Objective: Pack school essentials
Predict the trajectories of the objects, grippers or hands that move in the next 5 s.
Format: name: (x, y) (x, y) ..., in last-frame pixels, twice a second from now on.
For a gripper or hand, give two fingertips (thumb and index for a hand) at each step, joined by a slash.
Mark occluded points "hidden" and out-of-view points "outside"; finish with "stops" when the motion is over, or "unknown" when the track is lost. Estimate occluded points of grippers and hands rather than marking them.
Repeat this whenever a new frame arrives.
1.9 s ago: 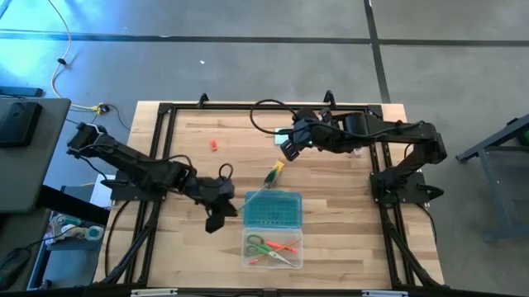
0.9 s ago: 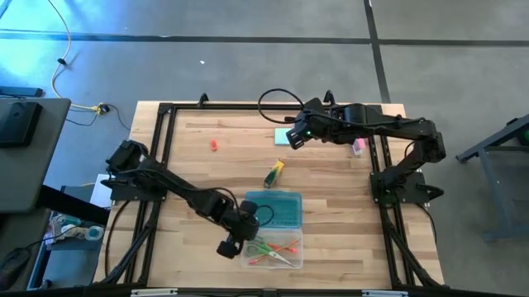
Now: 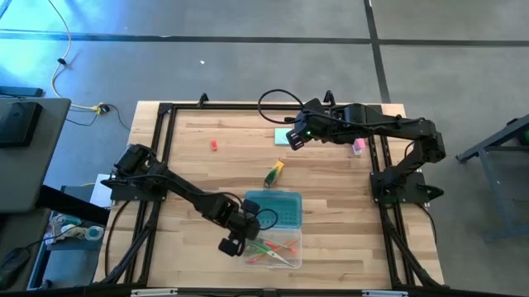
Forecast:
robot's left gripper: (251, 233)/(249, 236) (251, 232)/(248, 237) (251, 224)/(248, 230) (251, 191)/(250, 197) (238, 156)/(239, 161) (228, 154)/(231, 158) (225, 141)/(227, 145) (226, 128)/(229, 132) stops
robot's right gripper: (299, 127)/(306, 123) (299, 127)/(306, 123) (300, 125)/(307, 120) (304, 118)/(310, 112) (304, 120)/(308, 112) (300, 122)/(304, 110) (294, 121)/(298, 110) (288, 128)/(291, 118) (285, 128)/(286, 116) (284, 125)/(284, 114) (287, 131)/(286, 121)

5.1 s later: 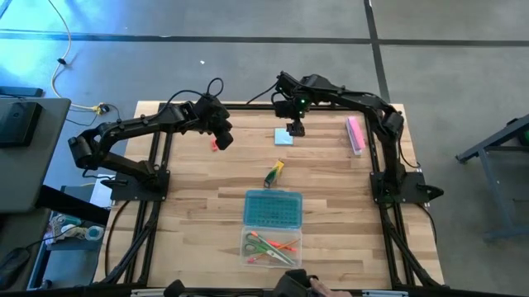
robot's left gripper: (227, 125)/(230, 129) (227, 125)/(230, 129) (227, 125)/(230, 129) (227, 125)/(230, 129) (227, 125)/(230, 129) (227, 125)/(230, 129) (233, 118)/(236, 122) (231, 120)/(234, 124) (229, 122)/(231, 127) (219, 118)/(222, 123) (205, 125)/(209, 129)
robot's right gripper: (287, 132)/(285, 120) (286, 138)/(284, 121) (288, 143)/(287, 127) (289, 144)/(289, 128) (292, 132)/(296, 118) (301, 157)/(308, 145) (304, 184)/(313, 174) (307, 193)/(313, 189) (310, 213)/(310, 213) (303, 226)/(303, 226) (292, 226)/(292, 226)

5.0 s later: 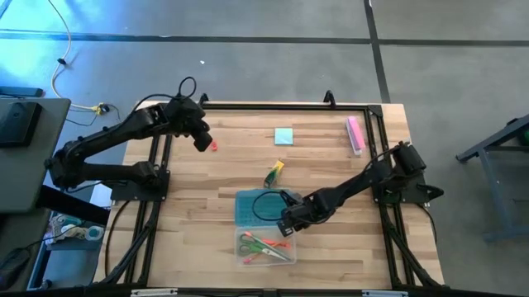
mint green pen with pink end: (268, 247) (258, 246) (249, 246) (245, 247) stops
clear pencil box with teal lid: (264, 227) (254, 229) (245, 229) (241, 231) stops
green-handled scissors: (260, 249) (247, 253) (239, 253) (235, 256) stops
orange pencil with pink eraser: (267, 250) (255, 252) (247, 252) (244, 253) stops
short red-orange marker: (274, 243) (262, 244) (254, 244) (250, 246) stops
hand on the right: outside outside outside outside outside outside outside outside (326, 286)/(331, 274) (319, 280)/(322, 267) (305, 284)/(310, 276)
robot's right gripper: (292, 226)/(292, 226) (282, 231)/(282, 231) (272, 228)/(272, 228) (272, 231)/(272, 231) (281, 224)/(281, 224) (274, 199)/(274, 199) (264, 161)/(264, 161) (282, 132)/(282, 132) (294, 118)/(297, 111) (292, 126)/(291, 109) (285, 139)/(283, 122)

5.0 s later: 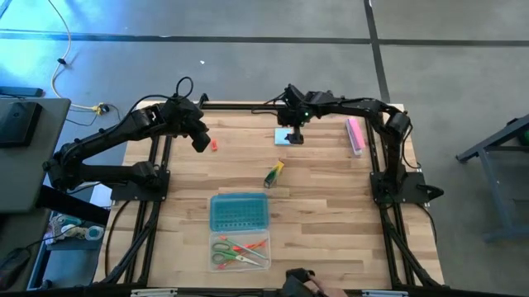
light blue sticky note pad: (283, 136) (283, 136) (283, 136) (284, 135) (285, 135) (285, 134) (285, 134) (276, 155) (265, 183) (254, 210) (248, 234)
robot's right gripper: (285, 139)/(283, 122) (284, 144)/(283, 127) (284, 146)/(283, 130) (285, 146)/(284, 129) (284, 144)/(284, 128) (286, 146)/(287, 130) (286, 144)/(287, 131) (281, 140)/(283, 126) (264, 177)/(268, 162) (255, 220)/(259, 203) (248, 243)/(250, 224)

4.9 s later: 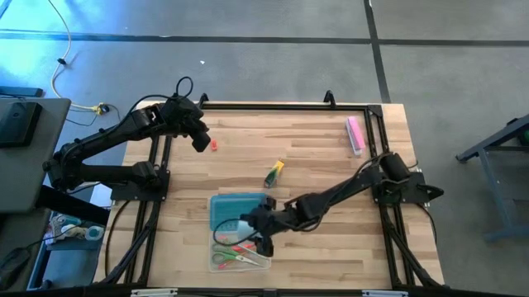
light blue sticky note pad: (248, 230) (250, 251) (250, 250) (250, 247) stops
robot's left gripper: (205, 125)/(208, 129) (205, 124)/(208, 129) (205, 124)/(208, 129) (205, 124)/(208, 129) (205, 124)/(208, 129) (205, 124)/(208, 129) (205, 124)/(209, 128) (211, 117)/(215, 119) (212, 110)/(217, 110) (216, 130)/(221, 130) (208, 139)/(214, 138)
robot's right gripper: (248, 239)/(250, 221) (253, 260)/(253, 241) (254, 261)/(254, 239) (250, 257)/(251, 233) (239, 213)/(245, 190) (248, 159)/(260, 137) (263, 117)/(277, 96) (295, 72)/(313, 53) (311, 60)/(328, 43) (320, 61)/(338, 45) (319, 61)/(337, 46)

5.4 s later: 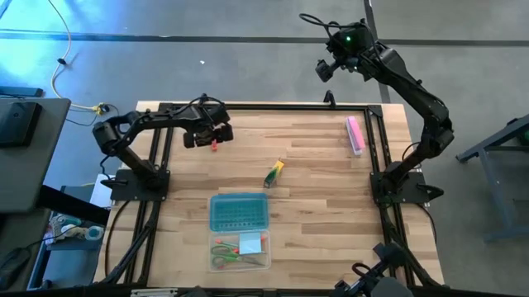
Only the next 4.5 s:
robot's left gripper: (210, 144)/(217, 143) (210, 148)/(218, 147) (210, 146)/(215, 145) (213, 146)/(217, 146) (225, 155)/(228, 156) (228, 193)/(230, 196) (225, 227)/(225, 231) (221, 238)/(222, 242) (223, 238)/(223, 245) (222, 239)/(222, 248)
robot's right gripper: (319, 62)/(337, 46) (319, 62)/(337, 46) (319, 62)/(337, 46) (319, 63)/(337, 47) (319, 63)/(337, 48) (308, 77)/(325, 63) (293, 109)/(308, 93) (286, 133)/(300, 116) (289, 144)/(301, 125) (296, 151)/(306, 130)

